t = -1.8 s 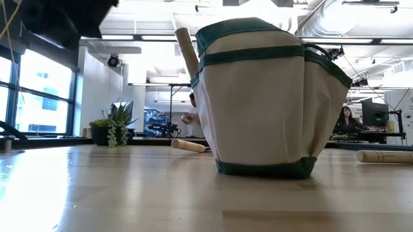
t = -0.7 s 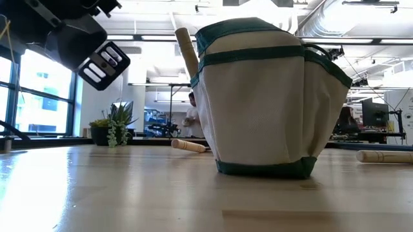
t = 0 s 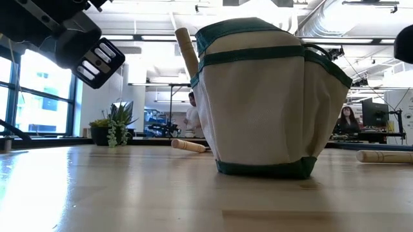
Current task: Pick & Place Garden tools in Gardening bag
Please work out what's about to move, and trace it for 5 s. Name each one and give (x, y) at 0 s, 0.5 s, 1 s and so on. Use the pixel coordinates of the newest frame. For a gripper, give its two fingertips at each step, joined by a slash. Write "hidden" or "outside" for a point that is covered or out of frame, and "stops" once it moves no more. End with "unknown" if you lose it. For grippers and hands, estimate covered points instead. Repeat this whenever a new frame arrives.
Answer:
green-handled pruning shears: hidden hidden hidden hidden hidden (410, 84) hidden hidden (240, 0) (261, 0) (288, 0)
wooden-handled garden tool: (199, 87) (199, 87) (199, 87) (199, 87) (199, 87) (199, 87) (199, 87) (199, 87) (199, 87) (204, 89) (211, 91)
robot's left gripper: (53, 31)/outside (57, 40)/outside (58, 40)/outside (62, 42)/(9, 1) (63, 43)/(10, 2) (65, 44)/(12, 5) (67, 51)/(17, 14) (90, 57)/(49, 27) (127, 75)/(108, 52) (136, 76)/(121, 56) (135, 78)/(121, 58)

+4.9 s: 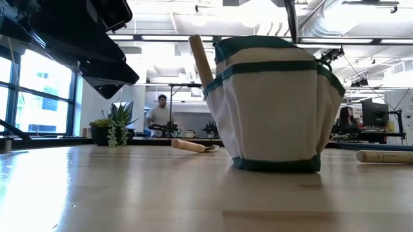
beige and green canvas gardening bag: (274, 103) (274, 104) (274, 105) (274, 105) (272, 105) (268, 107) (266, 108) (266, 109) (266, 110) (272, 109) (294, 105)
green-handled pruning shears: (289, 0) (285, 1) (281, 2) (278, 3) (274, 5) (262, 17) (269, 18) (249, 11) (253, 32) (270, 50) (311, 49)
wooden-handled garden tool: (211, 91) (213, 92) (214, 92) (216, 93) (215, 93) (212, 96) (213, 97) (213, 97) (214, 97) (219, 92) (237, 82)
robot's left gripper: (135, 79)/(120, 58) (135, 79)/(121, 58) (130, 90)/(115, 71) (130, 89)/(116, 71) (132, 89)/(118, 71) (132, 90)/(118, 72) (132, 91)/(118, 73) (133, 91)/(120, 74) (132, 93)/(118, 77) stops
robot's right gripper: outside outside (241, 2)/(244, 4) outside outside (235, 29)/(237, 31) (248, 12)/(250, 13) (225, 5)/(227, 6) (227, 36)/(230, 38) (241, 40)/(243, 42) (291, 47)/(293, 48)

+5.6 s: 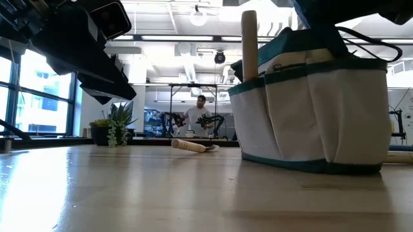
green-handled pruning shears: (336, 55) (346, 56) (357, 58) (353, 59) (350, 60) stops
robot's left gripper: (132, 95)/(120, 80) (132, 95)/(120, 80) (133, 95)/(120, 80) (133, 95)/(120, 80) (134, 95)/(122, 80) (136, 96)/(125, 81) (137, 96)/(127, 82) (138, 96)/(128, 82) (138, 113)/(129, 102) (140, 144)/(131, 138) (143, 140)/(135, 133)
robot's right gripper: (305, 46)/(306, 47) (321, 60)/(322, 66) (341, 60)/(340, 67) outside/(321, 8) outside outside outside outside outside outside (387, 131)/(389, 129)

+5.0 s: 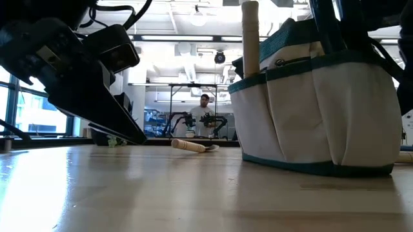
beige and green canvas gardening bag: (316, 99) (316, 99) (316, 99) (310, 99) (296, 96) (303, 95) (305, 95) (305, 95) (308, 94) (320, 91) (341, 85)
green-handled pruning shears: (347, 61) (347, 61) (347, 61) (332, 59) (288, 52) (273, 47) (270, 46) (270, 46) (268, 47) (263, 49) (252, 57)
wooden-handled garden tool: (252, 74) (252, 74) (252, 74) (240, 74) (217, 78) (221, 81) (221, 81) (221, 81) (225, 82) (232, 82) hidden
robot's left gripper: (143, 140)/(135, 133) (200, 74)/(202, 66) (198, 106)/(201, 100) (212, 84)/(217, 74) (215, 79)/(220, 68) (209, 88)/(215, 80) (149, 149)/(150, 149) stops
robot's right gripper: (387, 131)/(389, 129) (383, 131)/(385, 129) (372, 131)/(375, 129) (360, 132)/(364, 132) (364, 132)/(368, 136) (391, 94)/(389, 109) (412, 2)/(388, 31) outside (277, 66)/(280, 69) (327, 93)/(332, 99) (345, 14)/(348, 35)

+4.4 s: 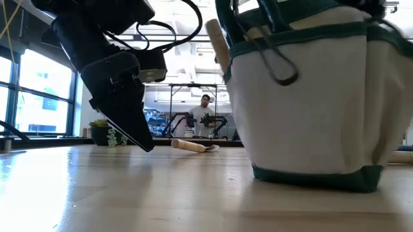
beige and green canvas gardening bag: (316, 92) (337, 86) (342, 82) (345, 80) (348, 89) (356, 84) (363, 78) (349, 59) (353, 66) (361, 77) (361, 77)
green-handled pruning shears: (265, 48) (254, 55) (243, 55) (250, 61) (274, 77) hidden hidden hidden hidden hidden hidden
robot's right gripper: (311, 92)/(315, 96) (353, 31)/(356, 50) (305, 21)/(307, 39) (293, 79)/(299, 87) (326, 98)/(334, 102) (381, 68)/(390, 79) outside/(319, 15) (260, 16)/(265, 32) outside/(290, 9) (363, 11)/(368, 32) outside/(389, 15)

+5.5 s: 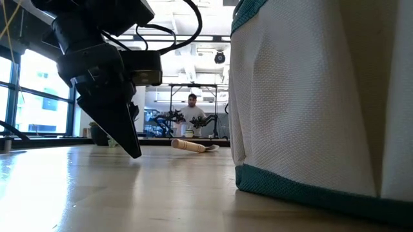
beige and green canvas gardening bag: (361, 77) (361, 77) (351, 78) (329, 79) (308, 79) (268, 81) (227, 82) stops
robot's left gripper: (138, 155)/(135, 152) (139, 155)/(136, 152) (142, 153)/(140, 149) (142, 153)/(139, 150) (142, 153)/(139, 150) (143, 153)/(141, 149) (175, 130)/(178, 127) (186, 117)/(191, 114) (188, 111)/(194, 111) (176, 72)/(181, 69) (154, 91)/(153, 85)
robot's right gripper: outside outside outside outside outside outside/(363, 3) outside outside outside outside outside

